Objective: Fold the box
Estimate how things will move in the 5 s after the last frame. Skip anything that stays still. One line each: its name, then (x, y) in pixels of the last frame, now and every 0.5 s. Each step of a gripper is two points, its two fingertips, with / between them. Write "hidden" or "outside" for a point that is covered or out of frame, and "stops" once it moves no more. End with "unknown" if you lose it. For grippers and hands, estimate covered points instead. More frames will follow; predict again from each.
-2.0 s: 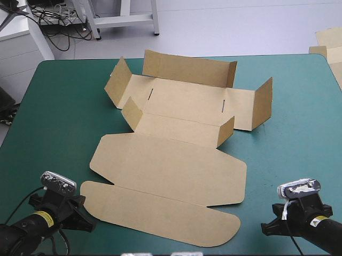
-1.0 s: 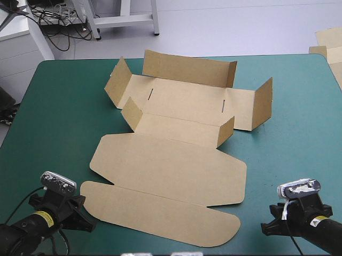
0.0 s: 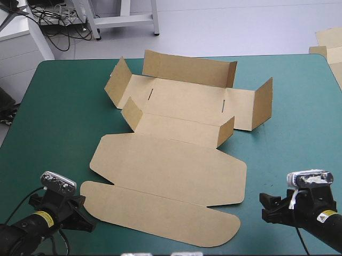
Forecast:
brown cardboard box: (176, 148) (176, 148) (176, 148) (176, 148) (176, 148) (176, 148) (179, 149) (193, 133) (204, 121) (190, 137) (181, 152)
left gripper: (82, 196)/(85, 198) (82, 196)/(85, 198) (82, 196)/(85, 198) (82, 196)/(85, 198) (82, 196)/(85, 198) (82, 196)/(85, 198) (81, 189)/(85, 191) (74, 172)/(78, 174) (71, 166)/(76, 168) (72, 167)/(77, 169) (73, 169)/(77, 171)
right gripper: (260, 198)/(285, 190) (262, 163)/(278, 154) (248, 134)/(262, 123) (233, 119)/(247, 110) (212, 121)/(227, 117) (218, 126)/(223, 125) (220, 120)/(223, 118) (227, 89)/(229, 86) (221, 66)/(223, 63) (191, 80)/(192, 77) (176, 97)/(177, 94)

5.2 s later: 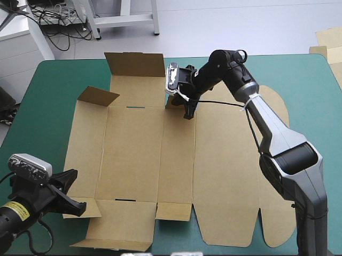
brown cardboard box: (178, 157) (179, 171) stops
left gripper: (73, 170)/(77, 172) (73, 170)/(77, 172) (73, 170)/(77, 172) (71, 170)/(76, 172) (69, 169)/(74, 171) (78, 162)/(82, 164) (100, 143)/(103, 146) (106, 128)/(109, 132) (95, 129)/(97, 133) (80, 134)/(81, 139) (65, 140)/(65, 145)
right gripper: (172, 103)/(174, 100) (172, 108)/(183, 104) (200, 89)/(209, 84) (252, 79)/(261, 71) (274, 120)/(284, 112) (292, 172)/(303, 165) (296, 191)/(308, 184) stops

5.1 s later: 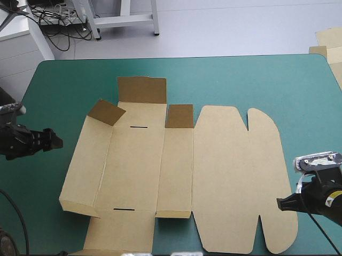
brown cardboard box: (179, 171) (179, 171) (179, 171) (179, 171) (183, 168) (186, 165) (190, 162) (191, 158) (187, 167) (185, 173) (184, 179)
left gripper: (61, 141)/(61, 146) (82, 168)/(76, 171) (90, 168)/(81, 172) (102, 178)/(93, 180) (103, 168)/(96, 170) (104, 158)/(99, 160) (107, 142)/(104, 144) (118, 111)/(116, 109) (135, 109)/(133, 106) (146, 113)/(145, 109) (157, 116)/(157, 112)
right gripper: (297, 190)/(309, 183) (297, 190)/(309, 183) (297, 190)/(309, 183) (297, 190)/(309, 183) (296, 189)/(309, 181) (296, 187)/(309, 179) (299, 183)/(312, 176) (314, 172)/(325, 167) (323, 172)/(334, 167) (323, 174)/(334, 169) (323, 176)/(334, 171)

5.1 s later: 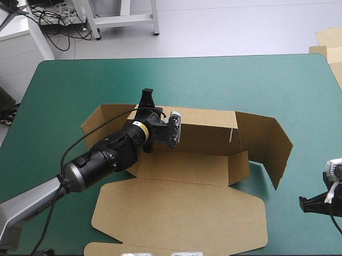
brown cardboard box: (184, 180) (179, 181) (183, 181) (184, 181) (182, 181) (179, 181) (175, 183) stops
left gripper: (159, 117)/(159, 113) (153, 115)/(153, 111) (154, 117)/(154, 113) (154, 118)/(154, 114) (150, 118)/(150, 114) (146, 118)/(146, 114) stops
right gripper: (323, 177)/(334, 171) (324, 170)/(334, 165) (302, 133)/(308, 128) (281, 108)/(283, 103) (259, 102)/(261, 98) (237, 97)/(239, 93) (233, 112)/(235, 108) (230, 146)/(231, 141) (224, 146)/(223, 142) (218, 148)/(217, 144) (212, 149)/(211, 146)

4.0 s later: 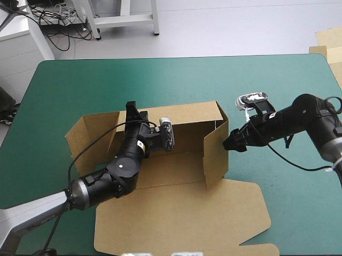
brown cardboard box: (173, 182) (173, 182) (174, 182) (174, 181) (176, 178) (182, 177) (182, 178) (183, 178) (183, 178) (182, 177) (184, 175)
left gripper: (145, 118)/(145, 114) (145, 118)/(145, 114) (145, 118)/(145, 114) (145, 118)/(145, 114) (145, 119)/(145, 114) (150, 119)/(150, 115) (154, 119)/(154, 115) (154, 120)/(154, 115) (154, 120)/(154, 116) (156, 124)/(157, 116) (159, 128)/(160, 117)
right gripper: (224, 146)/(223, 142) (218, 148)/(217, 144) (212, 149)/(211, 145) (211, 149)/(209, 145) (218, 143)/(217, 140) (222, 142)/(221, 138) (222, 149)/(221, 145) (224, 155)/(222, 151) (214, 148)/(213, 144) (218, 139)/(221, 136) (223, 130)/(230, 127)

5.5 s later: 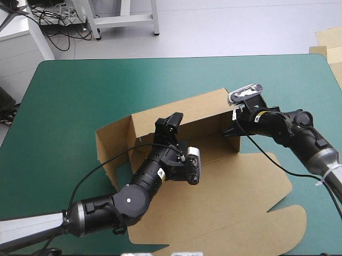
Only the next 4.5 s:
brown cardboard box: (200, 171) (202, 170) (203, 169) (203, 169) (202, 170) (202, 173) (200, 172) (195, 171) stops
left gripper: (164, 143)/(162, 121) (169, 145)/(167, 121) (157, 132)/(151, 111) (107, 106)/(100, 94) (67, 119)/(70, 117) (61, 135)/(65, 137) stops
right gripper: (231, 122)/(236, 119) (234, 121)/(238, 119) (236, 121)/(239, 118) (236, 121)/(240, 119) (236, 122)/(240, 119) (237, 120)/(241, 118) (230, 109)/(234, 107) (218, 106)/(225, 104) (223, 99)/(232, 97) (225, 108)/(233, 105)

